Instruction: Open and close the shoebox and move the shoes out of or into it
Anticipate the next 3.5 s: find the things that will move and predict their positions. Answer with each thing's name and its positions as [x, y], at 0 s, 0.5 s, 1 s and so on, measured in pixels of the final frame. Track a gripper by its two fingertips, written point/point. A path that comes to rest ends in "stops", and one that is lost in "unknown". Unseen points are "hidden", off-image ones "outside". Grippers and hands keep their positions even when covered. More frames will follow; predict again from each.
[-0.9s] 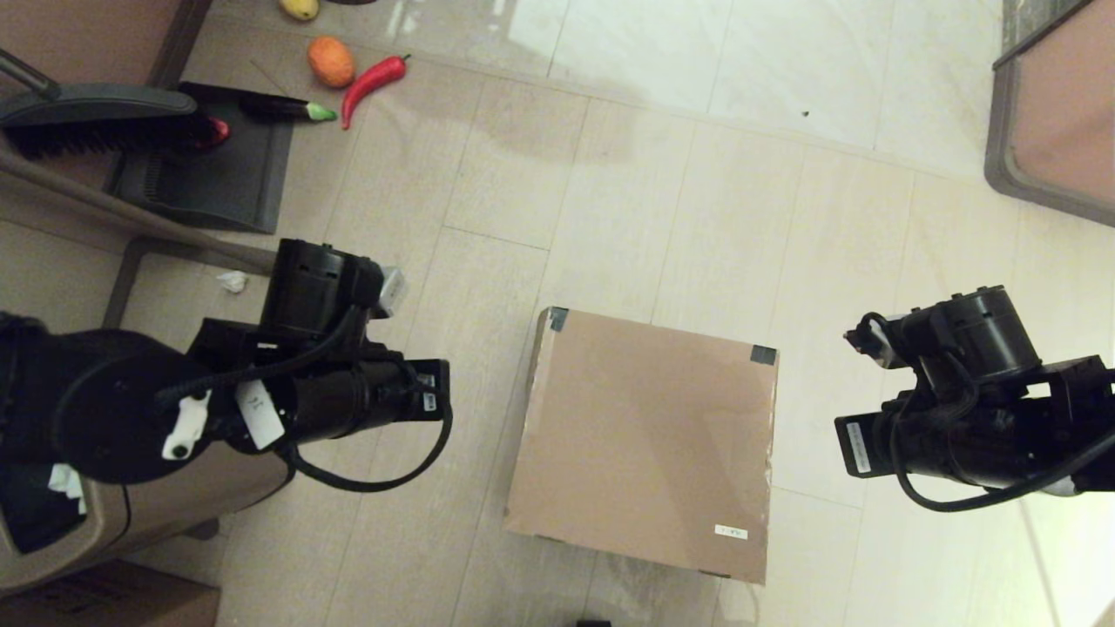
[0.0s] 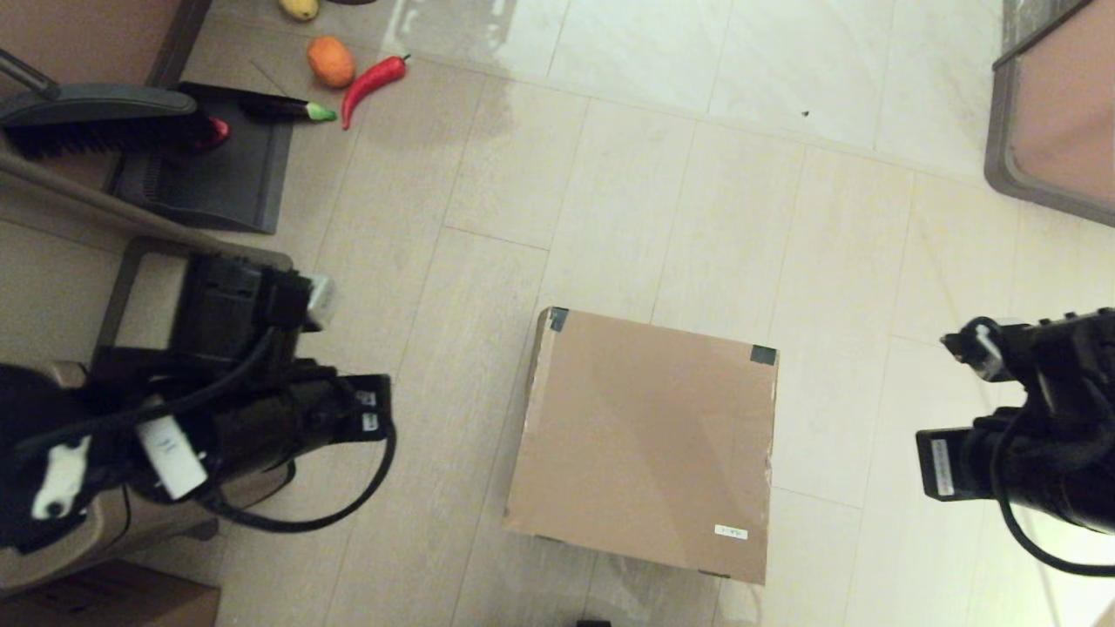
robot's left gripper: [362, 398]/[365, 398] outside outside outside outside outside stops
robot's right gripper: [914, 435]/[917, 435] [1088, 602]/[1093, 601] outside outside outside outside stops

